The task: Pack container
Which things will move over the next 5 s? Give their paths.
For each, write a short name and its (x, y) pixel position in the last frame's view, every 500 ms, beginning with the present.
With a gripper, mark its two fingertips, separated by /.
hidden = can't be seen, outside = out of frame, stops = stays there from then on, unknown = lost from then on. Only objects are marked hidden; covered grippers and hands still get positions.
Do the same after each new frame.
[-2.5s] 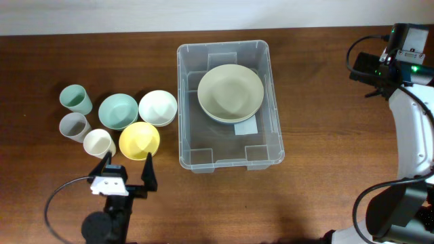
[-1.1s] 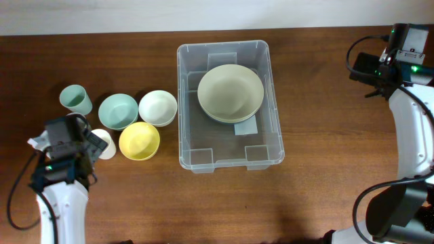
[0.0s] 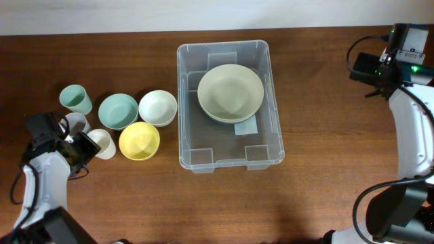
cream cup: (100, 144) (99, 148) (142, 136) (212, 108) (250, 131) (253, 131) (253, 132) (255, 132) stops
robot's left gripper: (79, 160)/(92, 146) (88, 156)/(88, 156) (89, 134)/(89, 134) (198, 101)/(198, 101) (241, 117)/(241, 117) (245, 116)/(245, 116) (246, 120)/(246, 120) (246, 119)/(247, 119) (243, 119)/(252, 131) (244, 92)/(260, 110) (117, 85)/(145, 80)

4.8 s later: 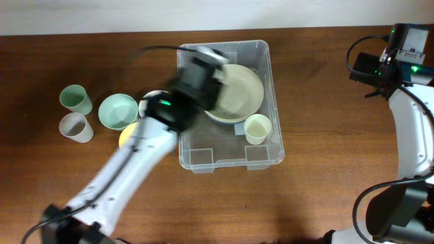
gray cup: (76, 127) (76, 127) (76, 127) (77, 127) (130, 112) (182, 96) (233, 92) (259, 117) (254, 118) (253, 121) (256, 127)
robot's left gripper: (184, 75)/(210, 84) (55, 113)/(80, 97) (40, 138)/(59, 116) (55, 144)/(72, 125) (68, 143)/(68, 142) (84, 106)/(85, 105) (233, 88)/(233, 88) (247, 106)/(248, 106) (244, 106)/(245, 106) (244, 110)/(245, 110) (237, 105)/(251, 117)

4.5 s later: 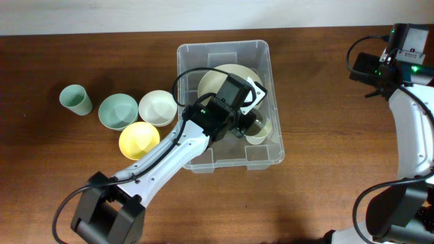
mint green cup: (76, 100) (76, 100) (76, 100) (76, 100) (76, 100) (77, 100) (79, 104) (122, 73) (222, 93) (234, 104) (247, 115)
robot's left gripper: (244, 110)/(245, 110) (237, 105)/(251, 117) (174, 68)/(194, 71) (50, 103)/(65, 89) (43, 109)/(54, 92) (61, 118)/(71, 104) (71, 112)/(71, 112) (115, 62)/(115, 62) (231, 98)/(231, 98) (252, 110)/(252, 110) (248, 111)/(250, 113)

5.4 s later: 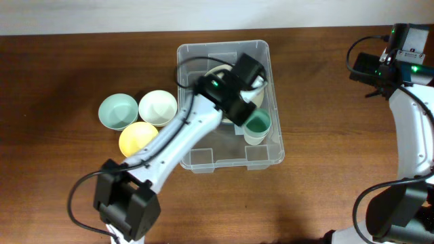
mint green bowl: (118, 112) (118, 112) (118, 112) (118, 112) (118, 112) (119, 112) (115, 115) (93, 106) (158, 96) (184, 118) (210, 140)
robot's left gripper: (230, 100)/(243, 111) (108, 79)/(129, 75) (87, 102)/(103, 94) (91, 127)/(105, 115) (91, 127)/(107, 112) (94, 129)/(109, 115) (99, 126)/(100, 124) (77, 114)/(77, 114) (156, 101)/(156, 101) (201, 122)/(201, 122) (193, 119)/(209, 127)

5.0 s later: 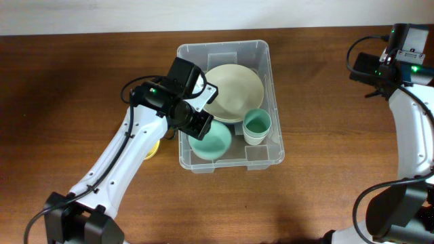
white bowl: hidden (158, 108) (158, 108) (158, 108) (157, 109) (141, 81) (190, 109) (209, 129) (210, 141) stops
robot's left gripper: (193, 119)/(209, 127) (164, 101)/(183, 106) (124, 96)/(143, 96) (133, 108)/(150, 105) (143, 111)/(143, 111) (125, 84)/(126, 84) (180, 106)/(180, 106) (196, 125)/(199, 126) (176, 109)/(189, 110) (117, 119)/(132, 115) (123, 150)/(134, 143)

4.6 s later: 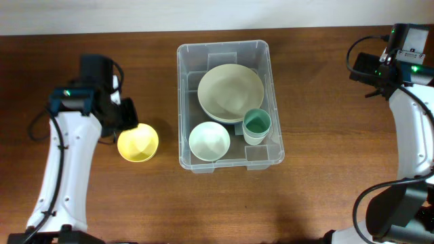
yellow bowl: (138, 142) (138, 142) (135, 138) (132, 134) (126, 120) (176, 120) (208, 131) (210, 137) (209, 140) stops
robot's left gripper: (119, 125)/(133, 121) (118, 152)/(130, 145) (105, 156)/(125, 141) (121, 154)/(122, 153) (111, 127)/(111, 127) (167, 119)/(167, 119) (191, 126)/(193, 126) (169, 113)/(187, 113) (84, 112)/(120, 94) stops

